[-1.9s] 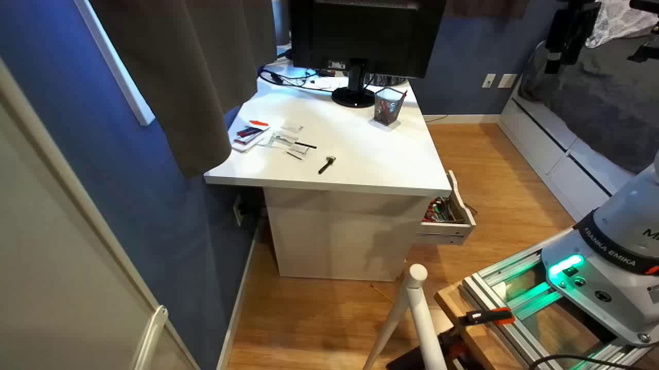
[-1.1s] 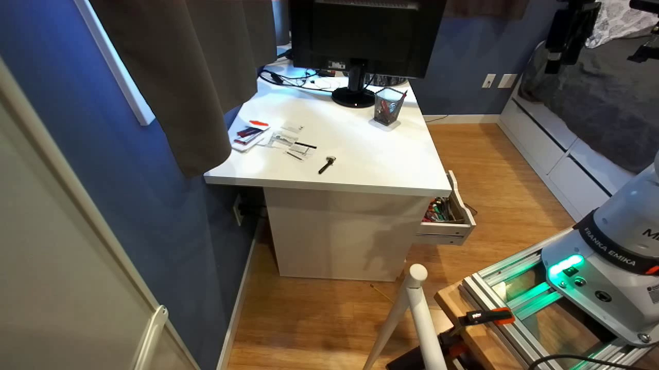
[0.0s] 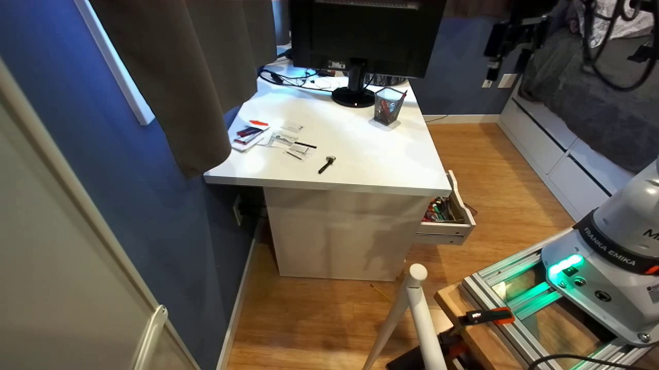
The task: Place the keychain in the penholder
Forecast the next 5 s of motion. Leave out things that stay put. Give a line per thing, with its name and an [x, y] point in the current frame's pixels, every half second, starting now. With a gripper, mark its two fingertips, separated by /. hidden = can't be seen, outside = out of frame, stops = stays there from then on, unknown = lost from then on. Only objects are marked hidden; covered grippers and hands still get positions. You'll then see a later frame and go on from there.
gripper: [520, 71]/[495, 79] [451, 100]/[416, 102] [417, 117]/[382, 116] [416, 116]/[382, 114] [398, 135]/[365, 131] [371, 146]/[341, 139] [352, 154]/[324, 148] [343, 161]/[320, 156] [337, 165]/[321, 161] [333, 165]/[326, 163] [334, 160]/[331, 159]

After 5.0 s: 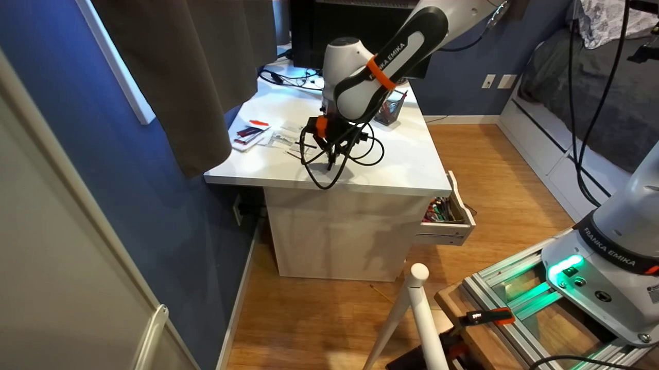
black strap keychain: [329, 164] [340, 133] [360, 111] [369, 103] [377, 95] [383, 92] [384, 96] [385, 101] [386, 106] stops
gripper: [334, 160]/[331, 159] [347, 119]/[344, 119] [376, 90]/[373, 89] [382, 88]/[379, 88] [390, 84]/[388, 84] [396, 79]/[393, 78] [393, 81]/[390, 80] [393, 84]/[391, 84] [394, 91]/[392, 90] [396, 91]/[386, 89] [394, 77]/[373, 71]

